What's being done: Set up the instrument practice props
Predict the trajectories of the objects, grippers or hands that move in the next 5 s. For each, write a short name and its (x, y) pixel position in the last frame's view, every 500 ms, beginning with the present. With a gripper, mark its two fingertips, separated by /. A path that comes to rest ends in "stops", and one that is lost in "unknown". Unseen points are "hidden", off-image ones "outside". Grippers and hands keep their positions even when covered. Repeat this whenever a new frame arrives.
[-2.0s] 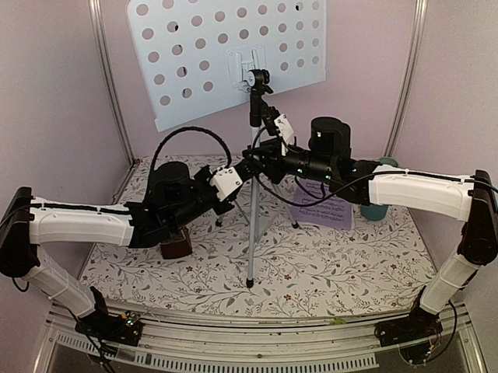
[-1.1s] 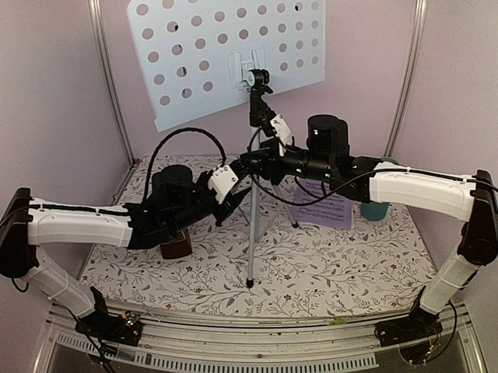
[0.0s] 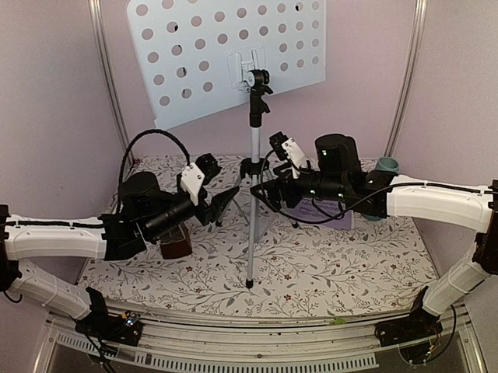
white perforated music stand: (237, 117) (237, 117) (237, 117) (238, 117) (239, 116) (228, 117) (217, 117) (214, 118) (219, 117) (232, 115) (236, 114)
robot's left gripper: (221, 170)/(238, 188) (202, 160)/(224, 180) (189, 163)/(211, 181) (173, 160)/(197, 174) (152, 162)/(174, 169) (186, 140)/(197, 154) (223, 142)/(225, 158) (235, 168)/(237, 179) (232, 168)/(235, 181) (233, 165)/(235, 178) (246, 181)/(247, 190)
robot's right gripper: (250, 192)/(273, 173) (252, 199)/(281, 191) (245, 203)/(273, 202) (247, 199)/(260, 199) (248, 198)/(252, 198) (248, 199)/(251, 197) (255, 201)/(256, 199) (255, 202)/(255, 199) (256, 201)/(257, 199) (260, 196)/(261, 194) (260, 196)/(261, 194)

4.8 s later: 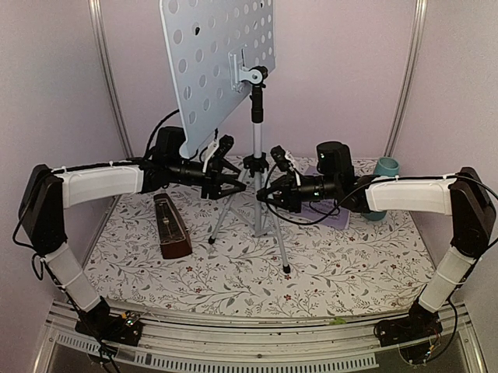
white perforated music stand: (235, 114) (238, 113) (240, 110) (226, 105) (226, 105) (225, 106) (225, 106) (225, 106) (225, 106) (224, 106) (229, 106)
robot's left gripper: (243, 176)/(245, 188) (248, 184)/(248, 185) (243, 179)/(244, 181) (225, 170)/(227, 172) (221, 169)/(224, 170) (223, 169)/(226, 169) (215, 163)/(233, 164) (184, 158)/(205, 158) (169, 154)/(188, 152) (150, 136)/(166, 132) (182, 139)/(194, 144)
robot's right gripper: (260, 196)/(261, 194) (260, 195)/(261, 193) (264, 193)/(272, 181) (265, 175)/(281, 164) (264, 174)/(281, 165) (267, 166)/(284, 161) (256, 186)/(276, 182) (222, 193)/(245, 191) (213, 192)/(233, 192) (215, 199)/(222, 198) (219, 201)/(223, 200)

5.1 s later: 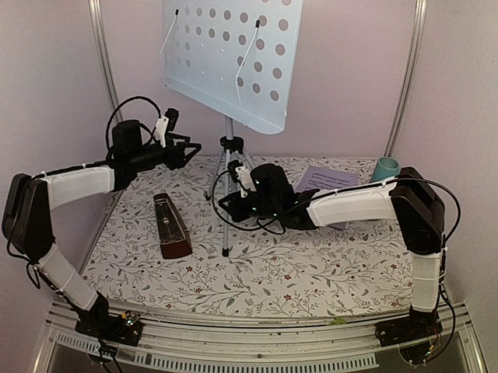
white perforated music stand: (230, 106) (230, 106) (230, 106) (237, 104) (228, 101) (217, 98) stops
robot's left gripper: (189, 140)/(199, 147) (209, 149)/(213, 159) (227, 160)/(229, 170) (229, 166)/(230, 169) (217, 170)/(218, 172) (212, 172)/(214, 174) (212, 172)/(215, 173) (210, 172)/(220, 178) (205, 160)/(219, 167) (173, 151)/(195, 156) (155, 145)/(178, 144)
robot's right gripper: (222, 202)/(225, 201) (225, 205)/(228, 204) (227, 205)/(230, 203) (236, 201)/(238, 199) (237, 200)/(242, 197) (243, 194)/(250, 190) (246, 192)/(256, 186) (253, 189)/(268, 180) (255, 186)/(274, 177) (279, 193)/(303, 186) (314, 205)/(337, 206)

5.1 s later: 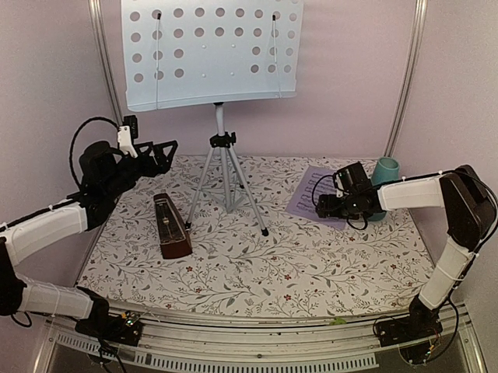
purple sheet music: (322, 197) (322, 197) (316, 204) (319, 216) stops
robot's left gripper: (153, 144)/(175, 143) (151, 145)/(173, 144) (147, 142)/(169, 141) (142, 139)/(162, 139) (170, 159)/(190, 166) (246, 217)/(265, 239) (297, 220)/(308, 235) (296, 236)/(301, 242) (295, 241)/(300, 246) stops
robot's right gripper: (318, 208)/(340, 210) (324, 213)/(346, 216) (316, 223)/(336, 222) (327, 240)/(348, 242) (338, 236)/(358, 241) (336, 230)/(355, 236) (338, 237)/(354, 247) (336, 237)/(351, 247) (334, 237)/(348, 247) (333, 234)/(346, 246) (338, 231)/(348, 241)

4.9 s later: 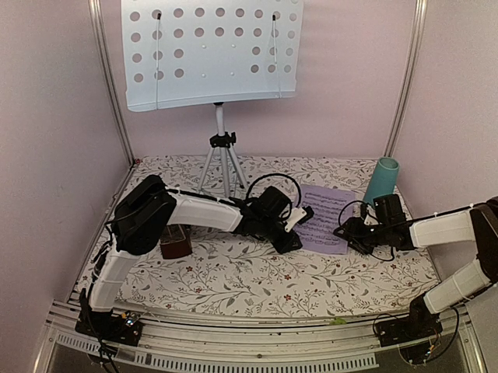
purple sheet music: (321, 219) (315, 218) (315, 217) (315, 217) (314, 216) (314, 216) (322, 194) (333, 189) (327, 211) (310, 204) (304, 192)
robot's left gripper: (297, 243)/(300, 247) (298, 244)/(301, 248) (298, 244)/(301, 249) (298, 245)/(301, 249) (298, 245)/(301, 249) (298, 245)/(301, 250) (299, 206)/(311, 218) (274, 190)/(288, 194) (266, 222)/(278, 217) (280, 238)/(282, 225) (282, 218)/(279, 205)
robot's right gripper: (335, 232)/(346, 241) (339, 227)/(346, 235) (339, 222)/(345, 229) (340, 225)/(343, 230) (337, 227)/(341, 231) (338, 226)/(338, 226) (341, 198)/(341, 198) (345, 191)/(345, 191) (331, 210)/(332, 210) (315, 206)/(315, 206) (320, 193)/(320, 193)

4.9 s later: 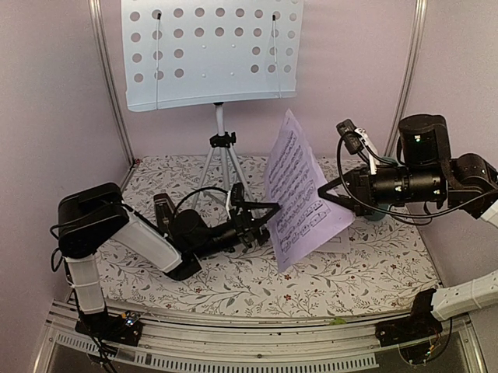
purple sheet music: (303, 194) (306, 178) (300, 154) (284, 156) (275, 140) (267, 126) (263, 118) (259, 109) (252, 84) (226, 42) (233, 33)
robot's left gripper: (282, 220)/(279, 207) (284, 198)/(282, 194) (275, 173)/(275, 173) (262, 172)/(262, 172) (232, 144)/(232, 144) (226, 135)/(226, 135) (221, 138)/(221, 138) (216, 133)/(216, 133) (198, 108)/(204, 114) (141, 56)/(150, 55) (154, 54)/(165, 53)
robot's right gripper: (319, 193)/(319, 193) (337, 197)/(337, 197) (350, 203)/(356, 200) (334, 182)/(355, 170) (313, 156)/(326, 141) (314, 150)/(318, 132) (311, 146)/(310, 132) (300, 130)/(299, 126) (292, 77)/(292, 77) (268, 24)/(268, 24) (272, 16)/(272, 16)

